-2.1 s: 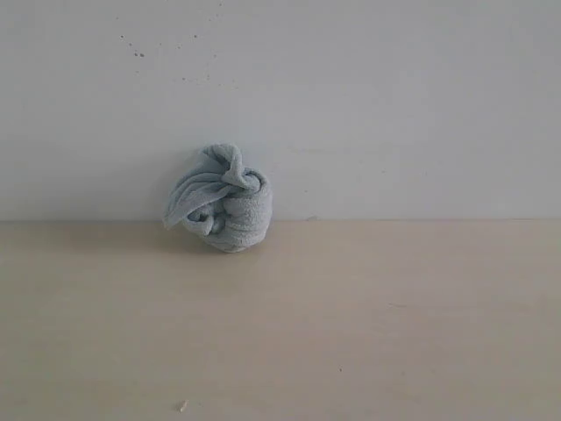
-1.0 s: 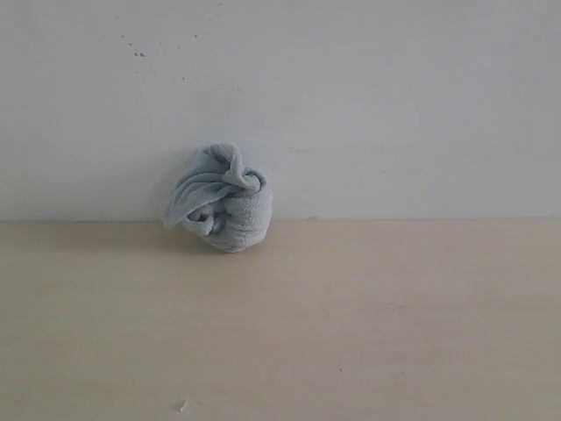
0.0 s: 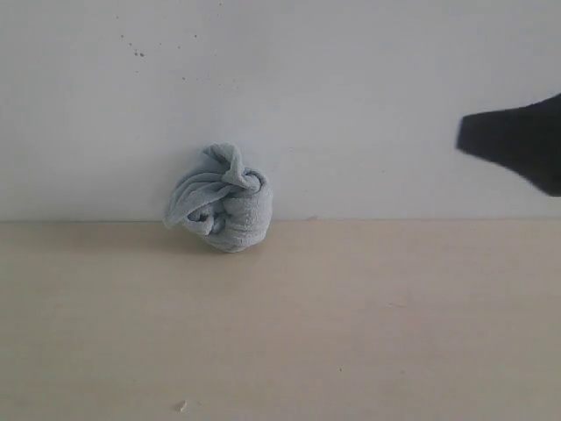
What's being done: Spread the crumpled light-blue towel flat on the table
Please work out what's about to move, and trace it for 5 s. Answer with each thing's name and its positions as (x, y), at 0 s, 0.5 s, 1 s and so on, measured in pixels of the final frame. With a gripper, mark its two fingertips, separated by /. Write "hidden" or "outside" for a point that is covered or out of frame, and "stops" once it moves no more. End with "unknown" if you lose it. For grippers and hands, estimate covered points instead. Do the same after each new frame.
light-blue towel: (223, 201) (223, 201) (223, 201) (223, 201) (223, 201) (223, 201) (223, 201) (223, 201) (223, 201) (223, 201) (242, 207)
robot's right gripper: (443, 139)/(463, 139) (327, 193)/(357, 180) (277, 201)/(303, 183) (312, 130)/(336, 124) (280, 163)/(299, 159) (244, 185)/(260, 170) (248, 185)/(261, 167) (244, 207)/(256, 187) (247, 205)/(258, 184) (250, 191)/(251, 189) (269, 178)/(270, 177)

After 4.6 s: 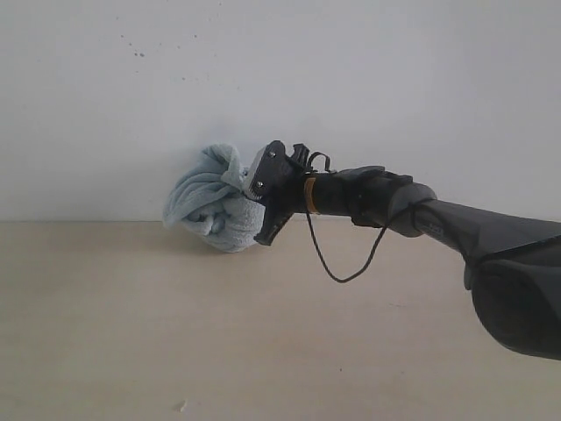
light-blue towel: (223, 201) (247, 208) (272, 216) (291, 224) (301, 247) (340, 298) (344, 277) (365, 275) (355, 265) (334, 288) (301, 280)
robot's left gripper: outside outside outside outside outside outside outside outside outside outside outside/(4, 416)
robot's right gripper: (250, 191)/(251, 189) (278, 169)/(279, 168) (306, 180)/(306, 180) (318, 177)/(319, 178) (325, 221)/(326, 221) (340, 227)/(341, 227) (347, 168)/(347, 169) (351, 169)/(352, 169) (350, 169)/(351, 169) (345, 157)/(346, 158) (275, 179)/(276, 179)

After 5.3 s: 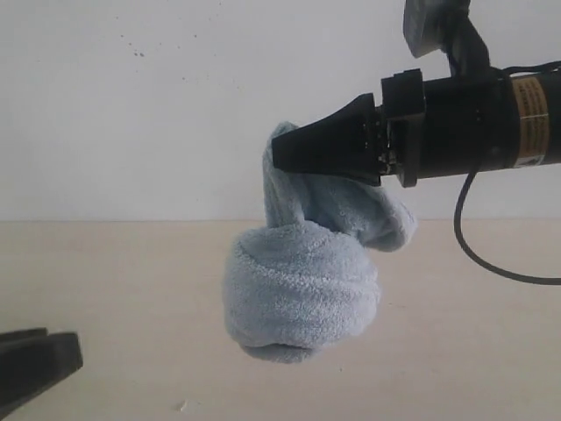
light-blue towel: (309, 256) (276, 270) (297, 263) (283, 298) (296, 306) (322, 308) (314, 342) (256, 327) (254, 348) (254, 363) (254, 377)
robot's left gripper: (65, 346)/(111, 359) (188, 312)/(224, 317) (209, 279)/(241, 282) (223, 289)/(253, 291) (240, 328)/(245, 329) (233, 379)/(237, 383) (218, 367)/(221, 370) (90, 205)/(93, 204) (79, 317)/(83, 315) (72, 374)/(101, 351) (74, 371)/(99, 353)
robot's right gripper: (270, 154)/(271, 155) (268, 136)/(269, 137) (229, 164)/(230, 165) (210, 184)/(211, 184) (231, 169)/(232, 169) (415, 110)/(415, 111) (410, 160)/(411, 160) (414, 168)/(415, 169) (413, 170)/(414, 171) (401, 193)/(418, 212) (410, 233)/(432, 248)

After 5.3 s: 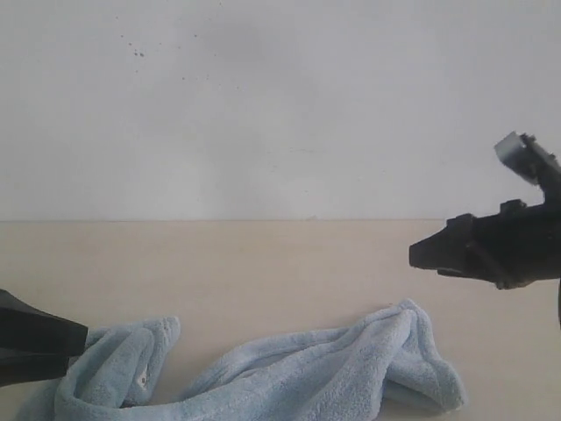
light-blue towel: (254, 386) (254, 386) (254, 386) (254, 386) (254, 386) (254, 386) (254, 386) (254, 386) (254, 387) (286, 371) (301, 388)
robot's left gripper: (73, 366)/(99, 349) (75, 356)/(100, 338) (76, 350)/(101, 331) (77, 346)/(102, 326) (78, 341)/(102, 321) (79, 338)/(103, 318) (79, 338)/(103, 318) (79, 338)/(103, 318) (79, 336)/(103, 316) (64, 336)/(95, 319) (50, 293)/(84, 272)
robot's right gripper: (408, 257)/(436, 265) (389, 283)/(421, 286) (404, 307)/(438, 309) (401, 323)/(426, 324) (391, 292)/(395, 292) (450, 252)/(453, 252) (406, 289)/(436, 291) (393, 301)/(424, 299) (393, 322)/(411, 321) (451, 257)/(454, 257) outside

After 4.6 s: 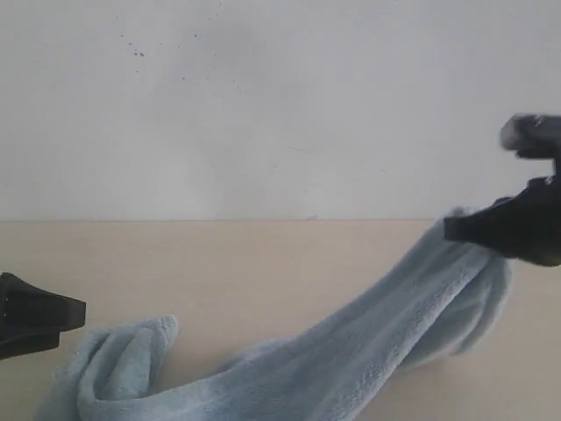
light-blue towel: (294, 367) (303, 393) (307, 403) (307, 403) (307, 403) (294, 398) (301, 408) stops
robot's left gripper: (58, 336)/(91, 319) (44, 294)/(80, 275) (119, 263)/(162, 261) (115, 322)/(159, 323) (117, 327)/(159, 330) (146, 249)/(151, 250) (67, 378)/(73, 380) (32, 343)/(90, 347) (17, 308)/(77, 315) (24, 356)/(81, 362) (56, 367)/(60, 367)
robot's right gripper: (477, 220)/(480, 220) (558, 240)/outside (533, 293)/(536, 293) (525, 296)/(528, 296) (523, 297)/(526, 296) (521, 298)/(524, 297) (513, 301)/(516, 301) (505, 305)/(508, 305) stops

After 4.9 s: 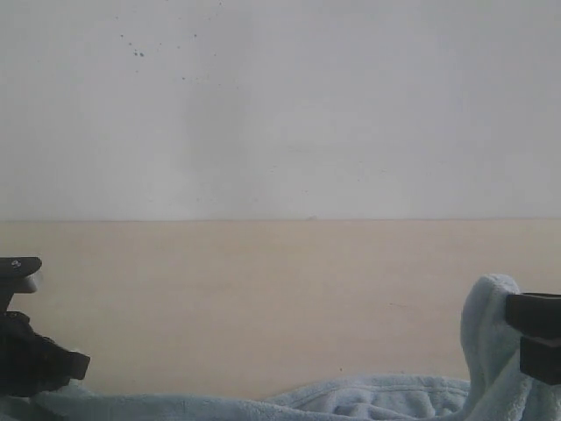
light-blue towel: (307, 412) (299, 399) (289, 400) (261, 410) (237, 410) stops
robot's left gripper: (54, 380)/(61, 381) (22, 248)/(27, 248) outside outside outside outside outside outside outside outside outside
robot's right gripper: (505, 305)/(508, 305) (519, 281)/(522, 281) (532, 258)/(535, 258) (501, 374)/(510, 371) (478, 377)/(531, 361) outside/(481, 415) outside outside (420, 405)/(455, 390) (308, 346)/(324, 344) (300, 153)/(315, 167)

